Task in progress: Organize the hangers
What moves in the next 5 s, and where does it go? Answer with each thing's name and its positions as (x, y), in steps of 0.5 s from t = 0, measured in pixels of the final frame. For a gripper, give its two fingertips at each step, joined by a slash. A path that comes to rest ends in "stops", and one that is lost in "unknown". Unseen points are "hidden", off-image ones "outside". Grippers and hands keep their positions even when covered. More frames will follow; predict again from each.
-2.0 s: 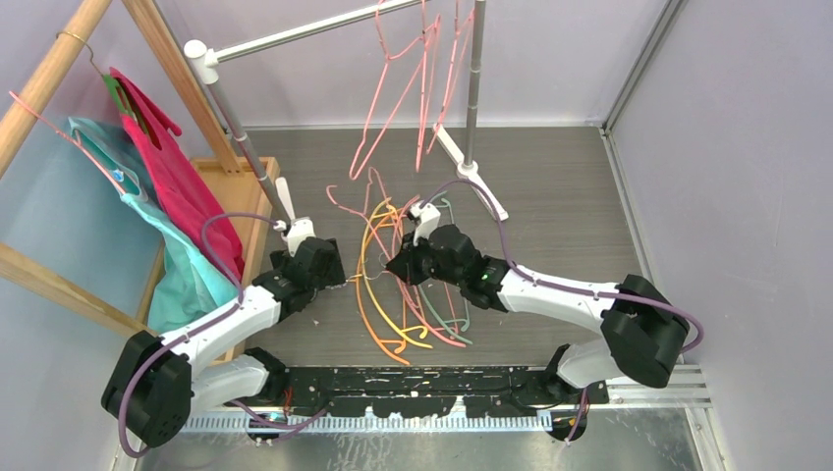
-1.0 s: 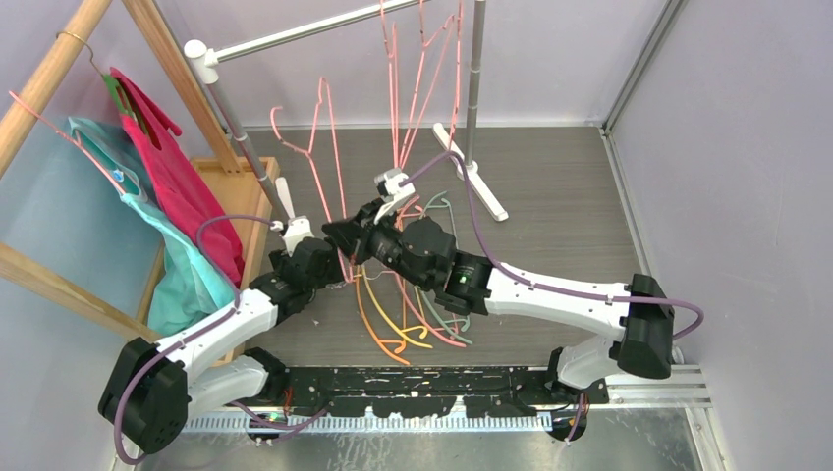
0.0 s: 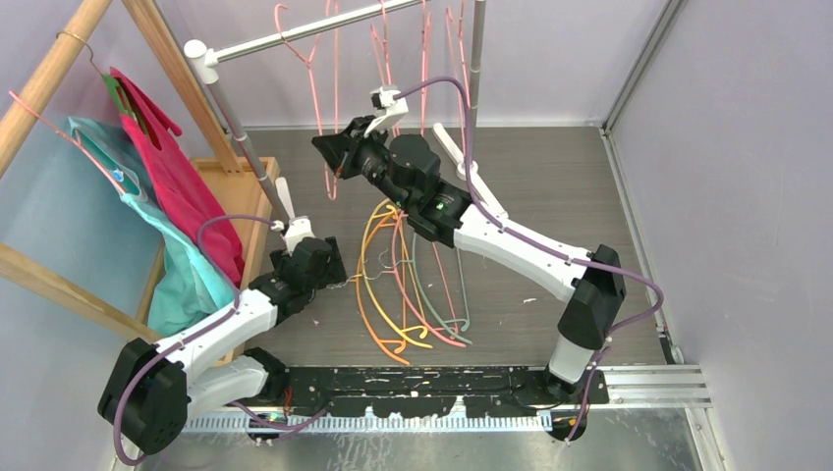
thin pink wire hanger: (323, 88) (377, 81) (434, 69) (446, 65) (443, 61) (452, 69) stops
thin pink wire hanger: (385, 75) (403, 72) (456, 66) (461, 68) (458, 65) (461, 70) stops
thin pink wire hanger: (426, 72) (432, 68) (463, 65) (467, 68) (470, 65) (474, 70) stops
thin pink wire hanger: (459, 69) (457, 65) (470, 65) (472, 66) (479, 64) (480, 69) stops
green plastic hanger: (437, 268) (437, 268) (437, 268) (437, 268) (437, 268) (437, 268) (437, 268) (437, 268) (437, 267) (425, 233) (365, 154)
robot's right gripper: (317, 138)/(319, 138) (366, 127)/(368, 127) (421, 102)/(422, 103) (438, 92)/(441, 94) (440, 113)/(457, 119) (478, 163)/(507, 168) (449, 237)/(476, 233) (420, 285)/(437, 278) (418, 289)/(423, 288) (418, 263)/(419, 262) (350, 182)/(351, 181)

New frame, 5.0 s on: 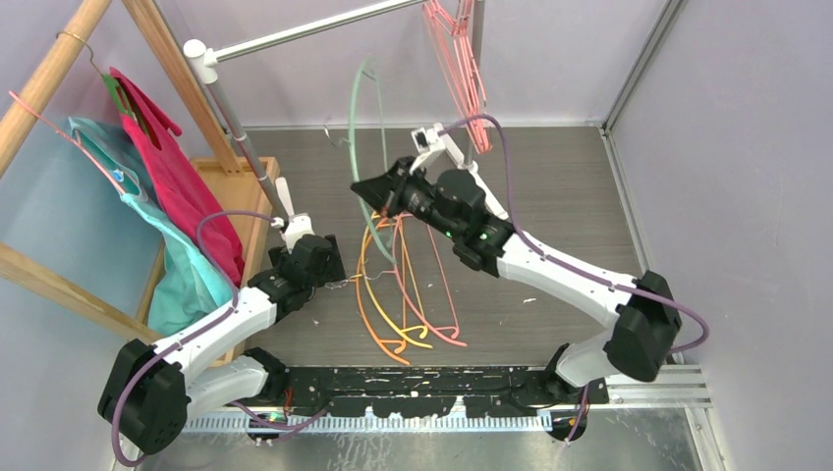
green plastic hanger: (367, 156) (319, 102) (326, 83) (325, 68) (305, 81) (289, 88) (270, 98) (307, 111) (277, 126) (278, 133) (266, 123)
robot's right gripper: (354, 185)/(354, 185) (305, 133)/(306, 133) (310, 114)/(311, 114) (311, 84)/(312, 84) (294, 107)/(295, 107) (271, 124)/(274, 123) (312, 169)/(334, 162) (380, 244)/(405, 232) (406, 303)/(426, 290) (416, 314)/(422, 309) (418, 299)/(420, 297)

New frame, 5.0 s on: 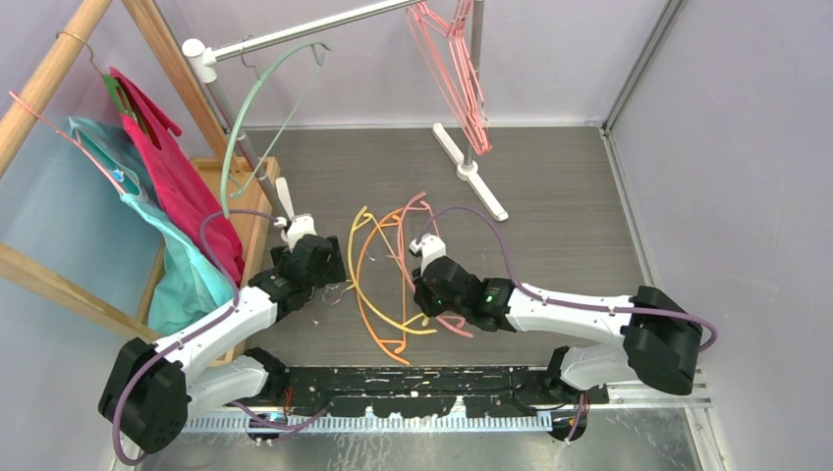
green plastic hanger: (264, 122) (259, 125) (276, 127) (276, 127) (283, 127) (280, 121) (277, 118) (284, 124) (283, 125) (282, 121) (287, 120)
pink plastic hanger: (427, 265) (401, 216) (388, 182) (383, 119) (349, 100) (330, 94) (314, 97) (311, 111) (323, 113) stops
yellow plastic hanger: (381, 276) (377, 262) (376, 264) (376, 264) (376, 264) (376, 264) (376, 264) (376, 264) (376, 264) (377, 264) (386, 259)
robot's right gripper: (416, 297)/(419, 295) (390, 246)/(393, 244) (378, 213)/(381, 211) (372, 138)/(375, 137) (343, 128)/(345, 127) (330, 110)/(331, 109) (315, 119)/(317, 119) (340, 146)/(360, 141) (381, 231)/(405, 221) (380, 303)/(399, 285) (387, 297)/(388, 296)

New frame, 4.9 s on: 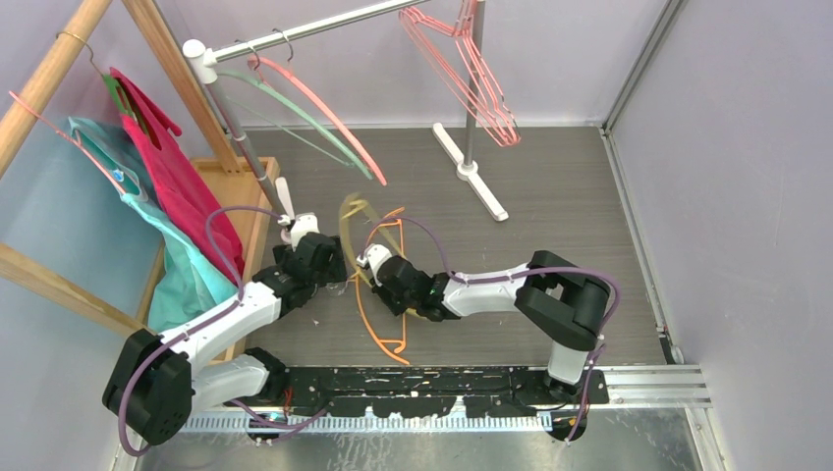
green plastic hanger: (288, 118) (284, 125) (283, 127) (286, 127) (283, 127) (278, 130) (268, 130) (264, 133) (263, 134) (276, 130) (281, 129)
pink plastic hanger: (318, 116) (316, 112) (316, 114) (313, 118) (310, 120) (308, 122) (300, 122) (299, 127) (299, 130) (312, 120) (317, 115)
yellow plastic hanger: (379, 261) (418, 245) (424, 217) (422, 190) (413, 165) (376, 105) (354, 78) (329, 87) (312, 93) (309, 97) (317, 108)
robot's right gripper: (386, 297)/(388, 295) (410, 276)/(412, 275) (422, 246)/(424, 245) (416, 214)/(418, 214) (414, 206)/(415, 205) (374, 132)/(374, 132) (352, 103)/(352, 103) (329, 110)/(329, 110) (312, 124)/(313, 124) (344, 167)/(356, 164) (395, 271)/(413, 262)

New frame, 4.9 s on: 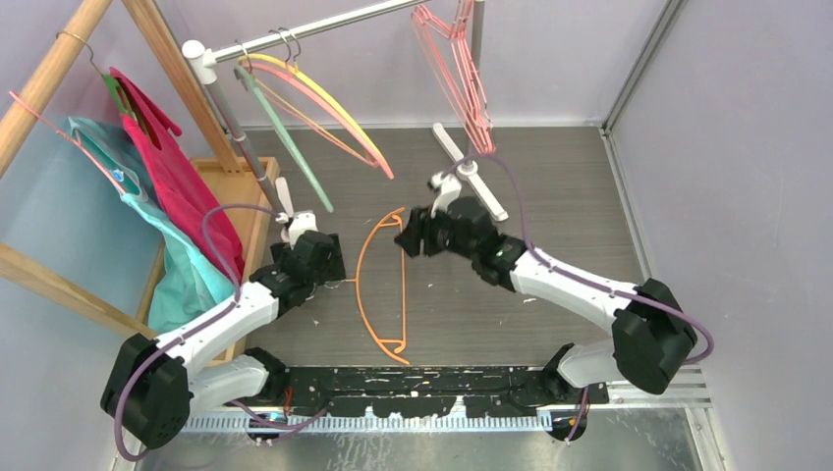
green plastic hanger: (281, 130) (279, 122) (285, 117) (284, 123) (283, 127) (277, 130) (272, 130) (267, 131) (264, 131) stops
pink plastic hanger: (318, 116) (316, 111) (315, 110) (316, 113) (315, 116) (314, 118) (310, 121) (302, 124) (294, 125) (287, 127) (279, 126)
yellow plastic hanger: (318, 109) (317, 105) (316, 104) (319, 106) (321, 110) (323, 114) (319, 117) (311, 121) (305, 122) (301, 121) (291, 119)
orange plastic hanger: (381, 284) (381, 284) (381, 284) (381, 284) (409, 271) (433, 245) (423, 211) (410, 160) (379, 103) (359, 78) (348, 80)
robot's right gripper: (396, 240)/(414, 234) (377, 319)/(393, 305) (363, 320)/(373, 310) (365, 322)/(373, 314) (394, 310)/(395, 309) (428, 267)/(429, 267) (418, 236)/(419, 236) (415, 205)/(416, 204) (373, 118)/(374, 118) (356, 103)/(357, 103) (354, 123)/(360, 123)

